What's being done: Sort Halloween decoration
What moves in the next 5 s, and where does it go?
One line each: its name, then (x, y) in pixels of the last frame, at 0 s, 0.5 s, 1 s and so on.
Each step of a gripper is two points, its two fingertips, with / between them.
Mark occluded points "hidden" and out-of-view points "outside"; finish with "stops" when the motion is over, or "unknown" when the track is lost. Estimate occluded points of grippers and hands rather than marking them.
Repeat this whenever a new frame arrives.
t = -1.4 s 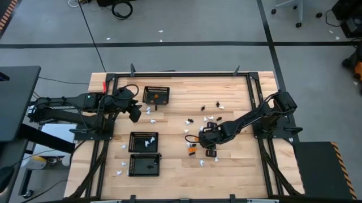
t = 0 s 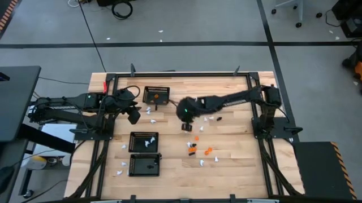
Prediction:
robot's right gripper: (179, 118)/(180, 115) (158, 100)/(159, 97) (158, 99)/(160, 95) (160, 95)/(162, 90) (168, 110)/(168, 105) (180, 123)/(181, 119) (199, 129)/(201, 125) (202, 134)/(203, 126) (199, 133)/(200, 126) (195, 131)/(197, 125) (196, 131)/(197, 127)

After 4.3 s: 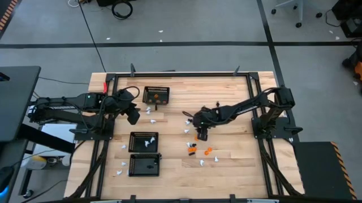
robot's left gripper: (137, 106)/(140, 109) (136, 106)/(140, 110) (136, 106)/(140, 110) (136, 106)/(140, 110) (133, 116)/(136, 120) (130, 119)/(133, 124) (131, 114)/(134, 119) (133, 113)/(137, 117) (147, 116)/(150, 121) (152, 120)/(154, 125) (155, 118)/(157, 123)
robot's right gripper: (196, 129)/(197, 123) (196, 131)/(197, 126) (195, 131)/(195, 129) (181, 131)/(181, 129) (153, 140)/(153, 137) (146, 147)/(146, 144) (151, 144)/(151, 140) (157, 136)/(157, 133) (177, 126)/(178, 122) (194, 130)/(195, 127) (196, 142)/(197, 134)

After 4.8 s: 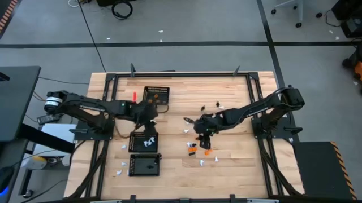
robot's left gripper: (155, 119)/(156, 124) (153, 119)/(156, 125) (147, 116)/(149, 121) (144, 115)/(147, 120) stops
robot's right gripper: (196, 139)/(197, 133) (197, 143)/(198, 135) (197, 143)/(197, 137) (193, 141)/(194, 137) (182, 125)/(182, 122) (168, 106)/(169, 102) (159, 97)/(161, 95) (160, 98)/(162, 94) (165, 94)/(167, 90) (170, 112)/(171, 107) (185, 125)/(185, 120)

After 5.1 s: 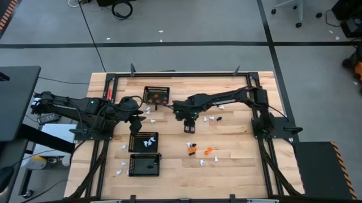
white ghost: (205, 119) hidden hidden (205, 119) hidden hidden hidden hidden (150, 148) stops
robot's left gripper: (143, 113)/(146, 118) (143, 113)/(146, 118) (143, 113)/(146, 118) (143, 113)/(146, 118) (143, 113)/(146, 118) (143, 113)/(146, 118) (143, 113)/(146, 118) (136, 114)/(139, 119) (135, 115)/(138, 119) (137, 115)/(140, 121) (138, 115)/(141, 120)
robot's right gripper: (187, 125)/(188, 120) (202, 119)/(204, 115) (203, 121)/(205, 113) (204, 123)/(206, 117) (203, 124)/(203, 121) (195, 128)/(195, 126) (177, 131)/(177, 129) (147, 142)/(148, 139) (147, 146)/(148, 142) (171, 138)/(171, 133) (192, 143)/(193, 138)

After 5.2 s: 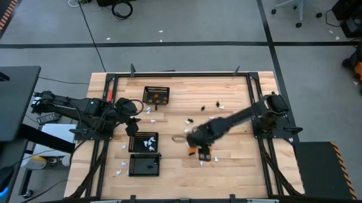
robot's right gripper: (201, 153)/(201, 145) (215, 161)/(218, 153) (215, 162)/(219, 152) (214, 162)/(218, 154) (214, 162)/(218, 154) (217, 162)/(220, 156) (218, 163)/(219, 160) (214, 163)/(215, 157) (212, 161)/(213, 154) stops

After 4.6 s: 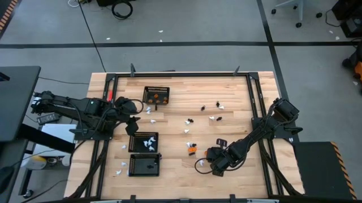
robot's right gripper: (212, 159)/(212, 155) (211, 159)/(212, 156) (206, 160)/(207, 158) (188, 152)/(189, 150) (159, 142)/(159, 139) (150, 144)/(150, 141) (159, 138)/(159, 134) (187, 131)/(187, 127) (188, 135)/(187, 126) (187, 135)/(186, 129) (186, 133)/(186, 131)

